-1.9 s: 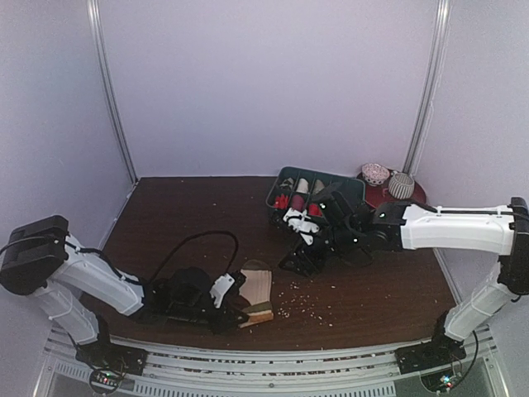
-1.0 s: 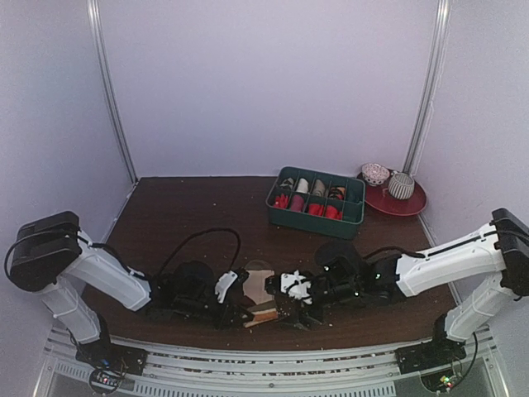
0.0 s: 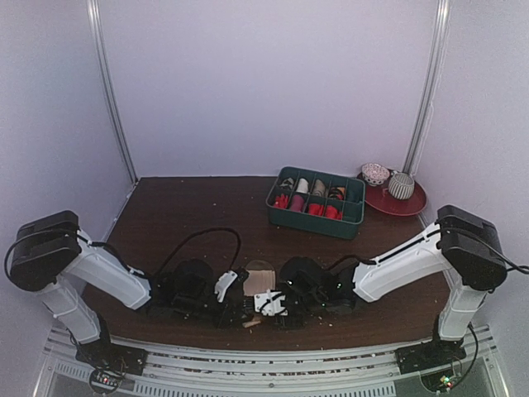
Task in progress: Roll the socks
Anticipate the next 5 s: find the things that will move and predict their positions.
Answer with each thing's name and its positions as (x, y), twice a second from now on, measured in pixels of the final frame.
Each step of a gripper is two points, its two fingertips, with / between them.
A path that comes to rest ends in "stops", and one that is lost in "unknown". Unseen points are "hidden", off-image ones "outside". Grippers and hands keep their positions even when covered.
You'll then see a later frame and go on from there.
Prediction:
beige sock pair: (259, 293) (253, 291) (250, 289) (250, 289) (254, 289) (258, 286) (258, 284) stops
left gripper: (251, 316)/(250, 312) (235, 321)/(243, 311) (226, 324)/(238, 312) (234, 323)/(244, 309) (244, 317)/(251, 308) (257, 304)/(256, 301) (258, 302)/(257, 298) (260, 300)/(258, 297) (253, 305)/(253, 300) (235, 313)/(242, 304) (246, 305)/(252, 297)
right gripper: (266, 320)/(275, 324) (256, 309)/(260, 313) (250, 303)/(251, 306) (250, 303)/(251, 306) (254, 303)/(255, 306) (270, 301)/(274, 306) (270, 305)/(278, 311) (269, 307)/(282, 315) (266, 299)/(270, 303) (262, 295)/(264, 299) (263, 295)/(264, 298)

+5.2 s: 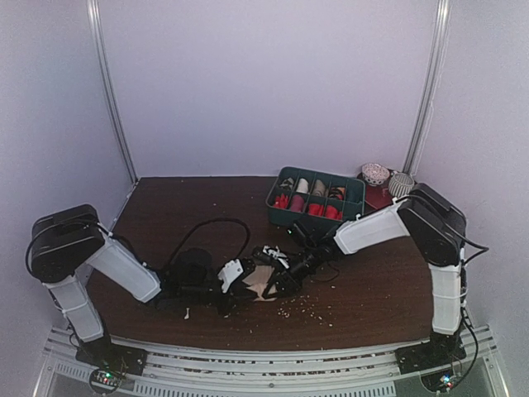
left gripper: (252, 301)/(257, 294) (265, 292)/(264, 287) (265, 291)/(263, 286) (263, 291)/(261, 286) (251, 295)/(254, 289) (235, 304)/(245, 293) (253, 305)/(249, 280) (251, 309)/(250, 289) (252, 299)/(252, 290) (263, 291)/(261, 286) (261, 289)/(259, 285)
right gripper: (263, 294)/(264, 298) (273, 293)/(283, 300) (276, 294)/(296, 304) (269, 295)/(283, 304) (262, 293)/(270, 298) (255, 294)/(257, 297) (255, 297)/(256, 300) (255, 297)/(256, 300) (255, 297)/(257, 300) (265, 292)/(267, 295) (277, 294)/(296, 303)

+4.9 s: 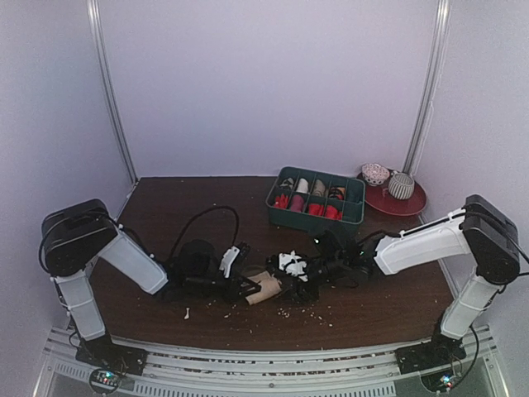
left gripper: (261, 289)/(260, 285) (259, 289)/(257, 285) (254, 291)/(254, 286) (246, 296)/(250, 290) (240, 302)/(246, 292) (247, 304)/(243, 286) (254, 294)/(253, 289) (262, 289)/(262, 285) (259, 288)/(259, 284) (257, 288)/(257, 284) (252, 287)/(254, 282)
right gripper: (279, 293)/(298, 302) (269, 298)/(283, 305) (263, 294)/(271, 299) (259, 293)/(264, 297) (255, 293)/(258, 296) (255, 293)/(258, 296) (261, 292)/(265, 296) (274, 290)/(282, 296) (278, 296)/(293, 304) (270, 292)/(283, 300) (264, 288)/(267, 291)

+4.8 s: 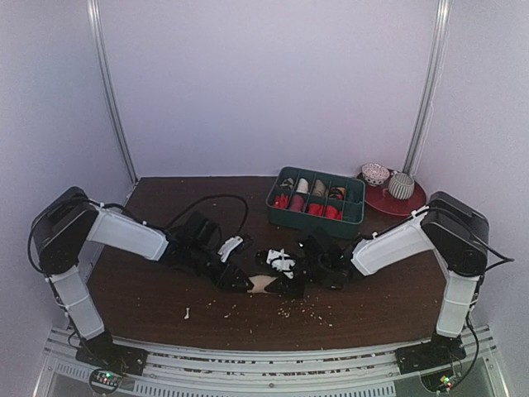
beige sock pair: (263, 284) (262, 283) (262, 283) (261, 283) (262, 283) (266, 281) (274, 280) (274, 280) (270, 280) (265, 280) (263, 280)
left gripper: (253, 288)/(253, 284) (250, 284)/(255, 278) (260, 288)/(253, 275) (260, 287)/(250, 271) (259, 288)/(252, 277) (264, 283)/(262, 278) (271, 283)/(271, 279) (270, 282)/(270, 278) (265, 282)/(265, 277) (260, 281)/(260, 277) (261, 282)/(254, 272)
right gripper: (264, 288)/(268, 291) (263, 287)/(265, 290) (262, 287)/(264, 290) (262, 287)/(264, 290) (262, 287)/(264, 290) (265, 286)/(268, 290) (275, 285)/(281, 289) (282, 288)/(300, 294) (275, 285)/(286, 290) (268, 283)/(270, 286) (265, 281)/(267, 284)

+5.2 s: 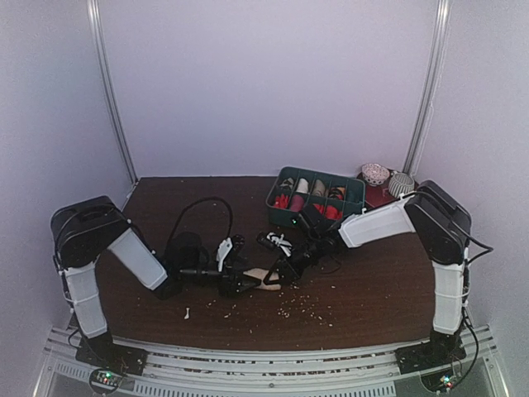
left gripper: (261, 283)/(251, 270) (261, 285)/(248, 267) (259, 286)/(252, 270) (264, 279)/(263, 274) stops
right gripper: (264, 280)/(265, 284) (264, 280)/(265, 284) (265, 280)/(267, 283) (267, 280)/(269, 283) (281, 237)/(298, 248) (306, 208)/(323, 225) (283, 237)/(296, 249) (269, 273)/(273, 277) (267, 271)/(272, 275) (265, 257)/(279, 261) (266, 266)/(274, 271)

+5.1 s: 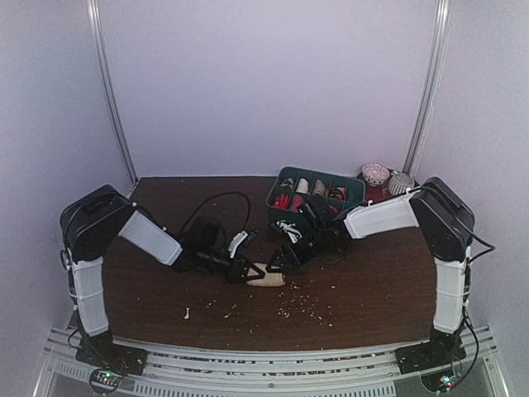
beige sock pair: (266, 275) (266, 275) (266, 275) (264, 269) (286, 219) (342, 191) (351, 207) (351, 213) stops
left gripper: (264, 276)/(264, 272) (264, 276)/(264, 272) (264, 276)/(263, 272) (257, 271)/(255, 266) (227, 230)/(226, 226) (230, 244)/(228, 240) (233, 246)/(232, 243) (234, 247)/(233, 244) (235, 249)/(234, 245) stops
right gripper: (266, 268)/(274, 272) (266, 273)/(269, 277) (267, 275)/(269, 279) (266, 268)/(269, 272) (287, 219)/(290, 224) (340, 196)/(343, 200) (346, 208)/(352, 212) (346, 215)/(352, 218) stops

